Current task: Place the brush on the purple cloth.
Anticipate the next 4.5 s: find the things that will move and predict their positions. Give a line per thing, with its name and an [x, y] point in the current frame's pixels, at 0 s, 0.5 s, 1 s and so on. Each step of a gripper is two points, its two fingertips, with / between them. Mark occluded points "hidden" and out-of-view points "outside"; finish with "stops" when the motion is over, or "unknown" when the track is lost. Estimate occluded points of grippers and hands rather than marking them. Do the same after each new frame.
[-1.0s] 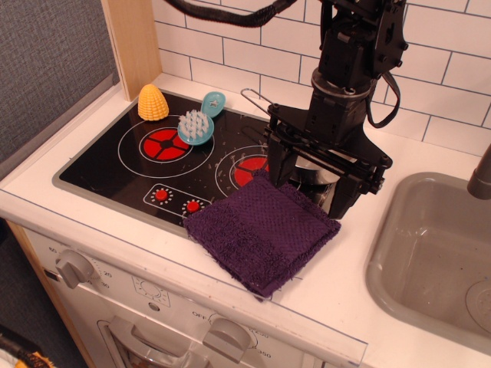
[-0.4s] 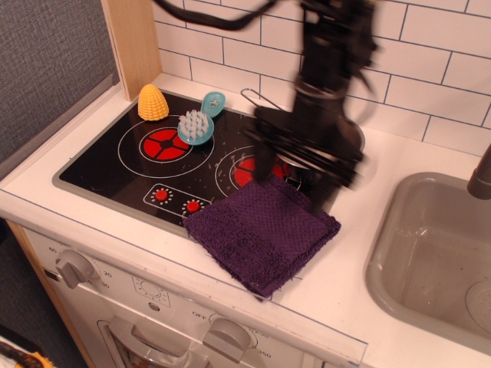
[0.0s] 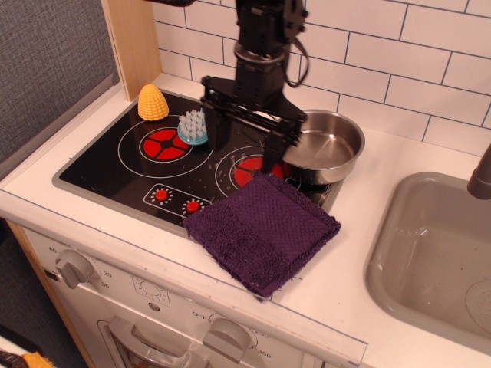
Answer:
teal brush with white bristles: [201, 120] [202, 119] [204, 118] [206, 116] [213, 111] [230, 124] [281, 225] [271, 225] [256, 234] [256, 234]
black robot gripper: [217, 149]/[266, 173] [188, 131]/[235, 147] [172, 127]/[217, 137] [177, 138]/[219, 149] [185, 134]/[224, 145] [197, 152]/[241, 165] [231, 261]/[282, 287] [221, 260]/[272, 286] [209, 258]/[264, 286] [204, 214]/[265, 241]

